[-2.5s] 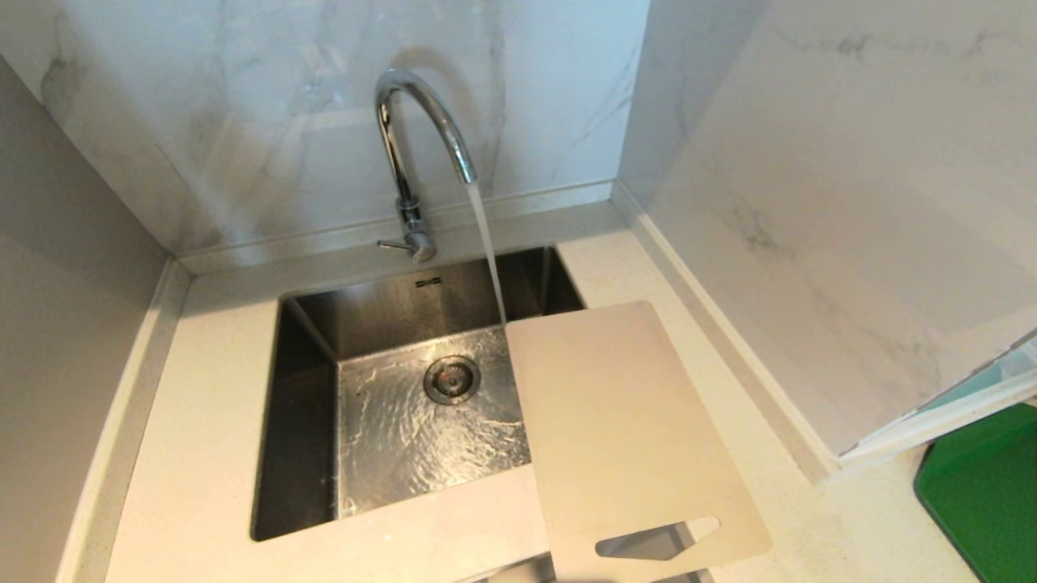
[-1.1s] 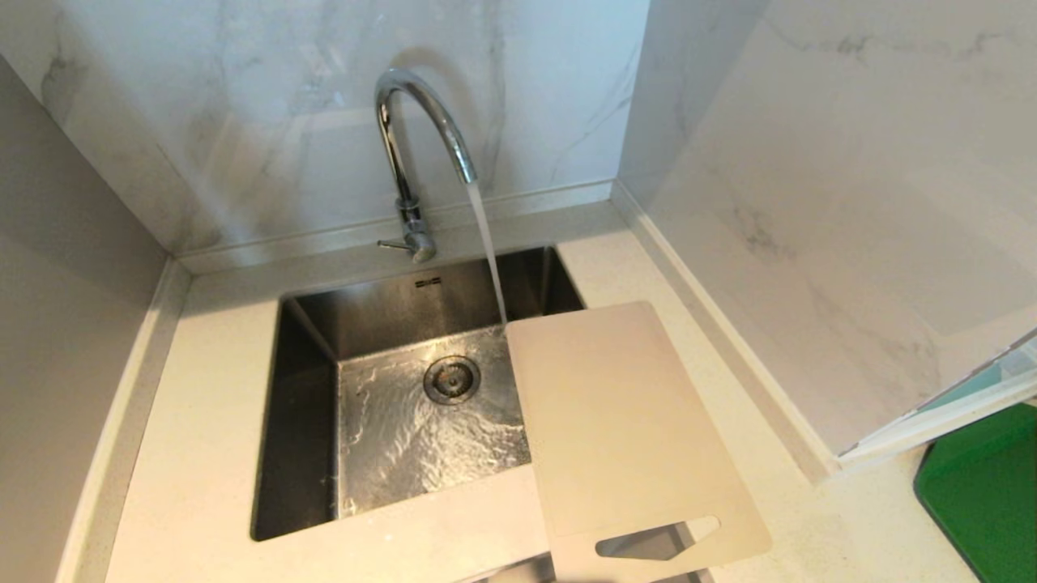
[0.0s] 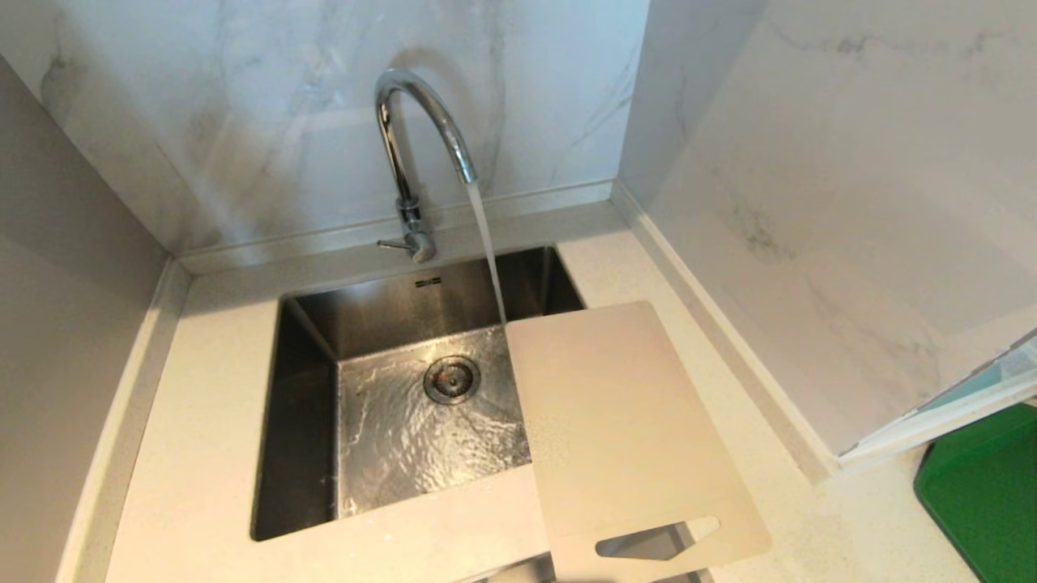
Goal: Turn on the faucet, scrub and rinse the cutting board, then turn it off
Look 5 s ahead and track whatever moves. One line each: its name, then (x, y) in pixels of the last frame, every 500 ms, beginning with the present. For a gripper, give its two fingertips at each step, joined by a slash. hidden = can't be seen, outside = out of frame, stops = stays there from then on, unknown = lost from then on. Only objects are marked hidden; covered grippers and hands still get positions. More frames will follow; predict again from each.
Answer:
robot's right gripper: outside outside outside (928, 492)/(929, 491) (890, 506)/(890, 504) (909, 488)/(908, 486) (838, 511)/(838, 509) (792, 533)/(787, 518) outside/(733, 513) outside/(694, 518) outside/(674, 538)

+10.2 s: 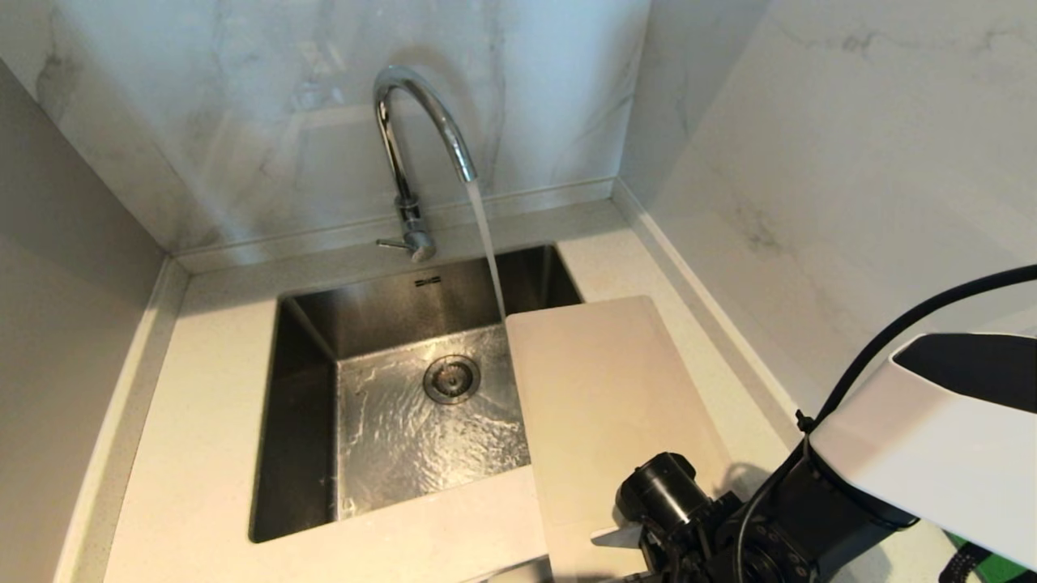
beige cutting board: (621, 432) (621, 432) (621, 432) (621, 438) (623, 444) (625, 453) (627, 462) (628, 466) stops
robot's right gripper: outside/(650, 551) outside/(648, 549) outside/(650, 556) outside/(651, 562) outside/(654, 570) outside/(657, 580) outside outside stops

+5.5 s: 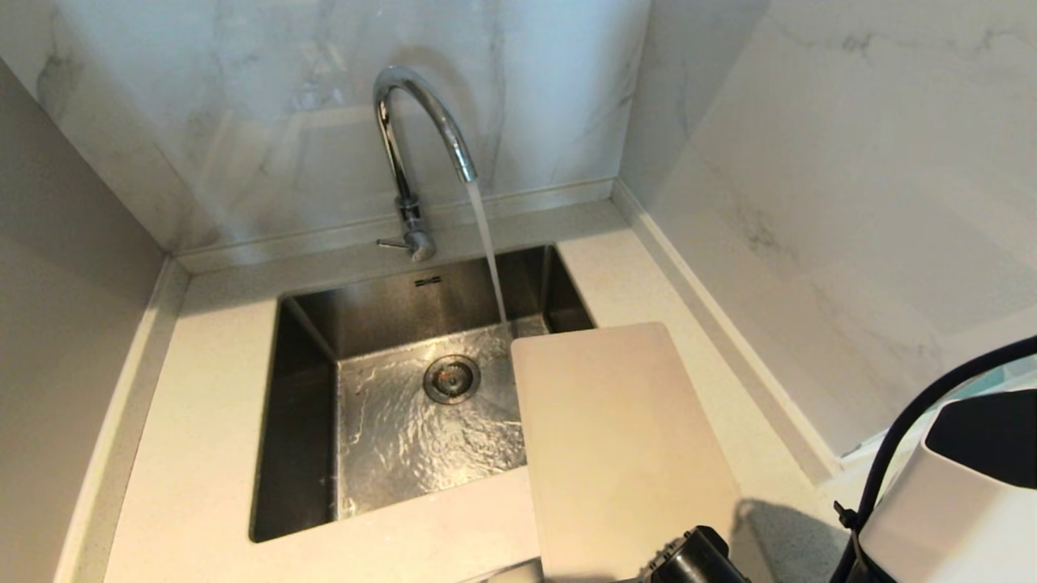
beige cutting board: (630, 473) (630, 473) (630, 473) (630, 473) (630, 473) (629, 475) (623, 483) (621, 488) (630, 485) (638, 482) (655, 475)

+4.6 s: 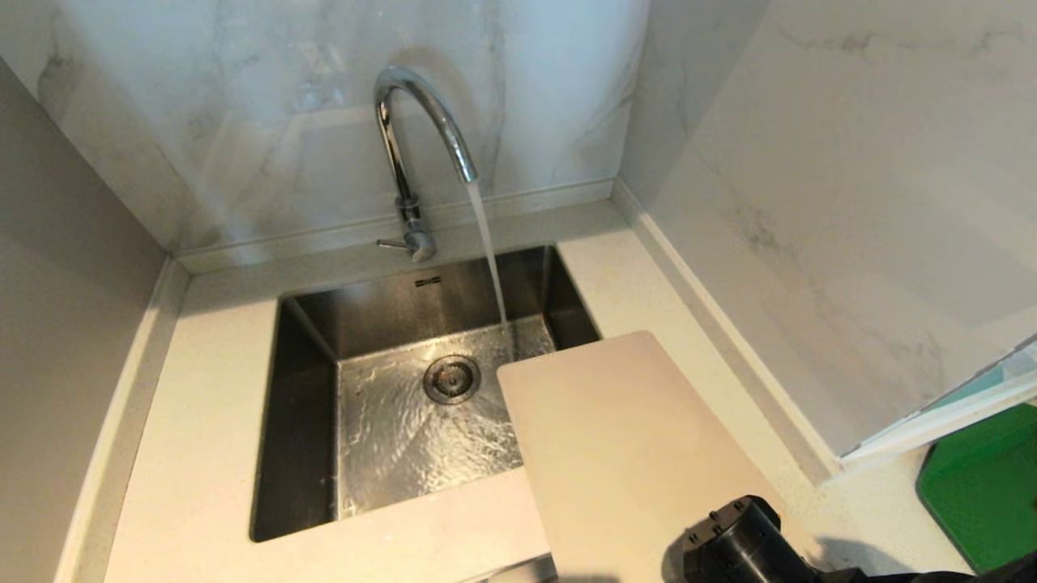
beige cutting board: (640, 481) (659, 474) (677, 466) (701, 464) (722, 451) (729, 436) (721, 434) (714, 424) (710, 420) stops
robot's right gripper: outside outside (736, 581)/(732, 564) (757, 546)/(753, 532) (774, 512)/(771, 500) (783, 485)/(781, 473) (773, 497)/(770, 485) (767, 480)/(763, 469) stops

